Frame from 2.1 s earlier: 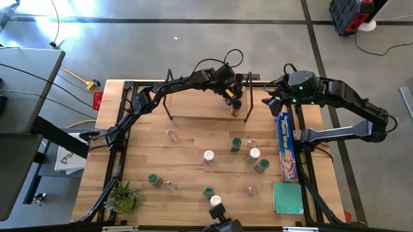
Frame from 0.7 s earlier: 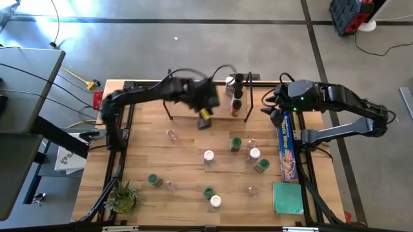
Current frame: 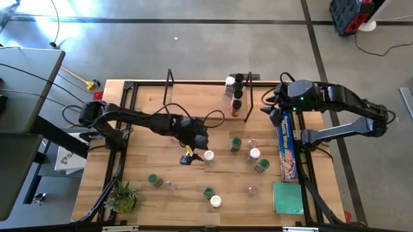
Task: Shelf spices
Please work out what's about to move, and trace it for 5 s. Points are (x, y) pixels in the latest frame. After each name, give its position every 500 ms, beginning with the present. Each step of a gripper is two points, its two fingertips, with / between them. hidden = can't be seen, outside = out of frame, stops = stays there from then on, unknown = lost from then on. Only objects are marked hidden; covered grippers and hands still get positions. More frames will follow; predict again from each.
white-lidded spice jar: (208, 158) (212, 157) (212, 156) (212, 155) (213, 155) (212, 154) (210, 154) (208, 154) (206, 155) (192, 158) (189, 162)
robot's left gripper: (209, 151)/(204, 161) (215, 150)/(208, 163) (213, 146)/(207, 159) (207, 139)/(214, 147) (206, 143)/(216, 149) (204, 140)/(214, 146) (205, 144)/(203, 157) (206, 146)/(205, 159) (199, 153)/(200, 160) (183, 161)/(190, 162) (180, 162)/(190, 162)
robot's right gripper: (261, 109)/(266, 101) (260, 110)/(266, 102) (261, 110)/(266, 102) (261, 108)/(266, 101) (262, 104)/(268, 96) (262, 103)/(268, 95) (261, 102)/(267, 94) (260, 102)/(267, 94) (260, 102)/(267, 94) (261, 100)/(268, 92) (261, 98)/(268, 91)

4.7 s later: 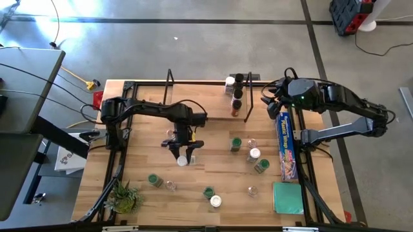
white-lidded spice jar: (186, 160) (192, 162) (193, 162) (194, 162) (194, 162) (195, 161) (200, 157) (206, 149) (209, 145) (209, 148) (209, 149)
robot's left gripper: (179, 163)/(187, 163) (183, 162)/(194, 162) (185, 152)/(191, 154) (195, 153)/(187, 161) (198, 155)/(188, 163) (198, 155)/(190, 163) (202, 151)/(199, 159) (203, 144)/(204, 151) (208, 138)/(210, 146) (212, 139)/(208, 152) (218, 142)/(211, 154)

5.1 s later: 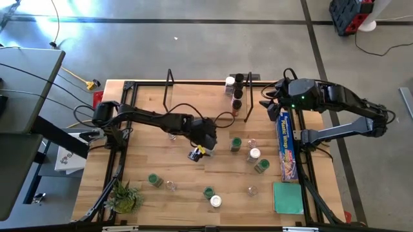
white-lidded spice jar: (209, 149) (209, 149) (213, 132) (218, 104) (221, 98) (221, 98) (221, 99) (221, 99) (221, 99) (223, 97) (225, 95)
robot's left gripper: (217, 143)/(210, 155) (214, 144)/(208, 155) (214, 133)/(214, 141) (219, 93)/(221, 100) (223, 90)/(225, 99) (221, 82)/(224, 91) (214, 100)/(216, 102) (213, 98)/(213, 98) (216, 105)/(216, 105) (216, 96)/(216, 96) (221, 96)/(221, 96)

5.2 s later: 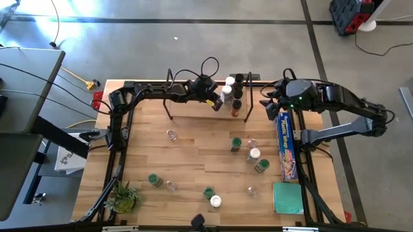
robot's left gripper: (220, 97)/(220, 97) (224, 92)/(224, 92) (221, 89)/(221, 89) (224, 82)/(228, 89) (223, 80)/(230, 89) (225, 83)/(231, 92) (227, 85)/(233, 94) (229, 86)/(233, 93) (231, 89)/(234, 96) (231, 87)/(233, 95) (229, 85)/(232, 94)

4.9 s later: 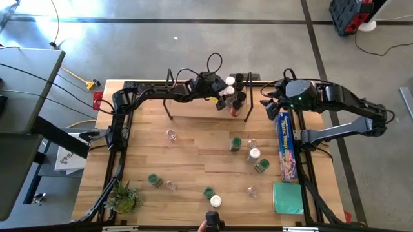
robot's left gripper: (229, 86)/(232, 95) (230, 85)/(233, 94) (228, 95)/(230, 100) (228, 91)/(229, 93) (228, 98)/(229, 100) (227, 98)/(227, 98) (222, 96)/(222, 96) (222, 91)/(222, 91) (224, 89)/(224, 89) (223, 86)/(223, 86) (208, 86)/(208, 86)
robot's right gripper: (260, 101)/(267, 95) (260, 101)/(267, 95) (261, 101)/(268, 94) (261, 101)/(268, 94) (261, 101)/(268, 94) (261, 101)/(268, 94) (261, 101)/(268, 94) (261, 101)/(268, 94) (260, 101)/(267, 95) (260, 102)/(267, 96) (266, 144)/(262, 133)

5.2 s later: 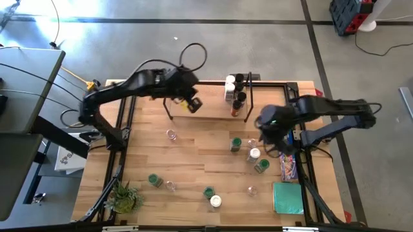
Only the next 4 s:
white-lidded spice jar: (254, 155) (254, 155) (254, 155) (254, 155) (254, 155) (254, 155) (253, 154) (242, 140) (217, 119)
robot's left gripper: (196, 90)/(196, 90) (168, 95)/(168, 95) (165, 96)/(165, 96) (166, 96)/(166, 96) (166, 97)/(166, 97) (166, 97)/(166, 97) (166, 98)/(166, 99) (168, 100)/(168, 100) (186, 99)/(187, 104)
robot's right gripper: (268, 152)/(260, 143) (256, 159)/(247, 152) (263, 155)/(255, 148) (259, 157)/(266, 153) (253, 151)/(265, 149) (247, 155)/(260, 155) (251, 155)/(259, 155) (249, 146)/(255, 141) (223, 122)/(222, 113)

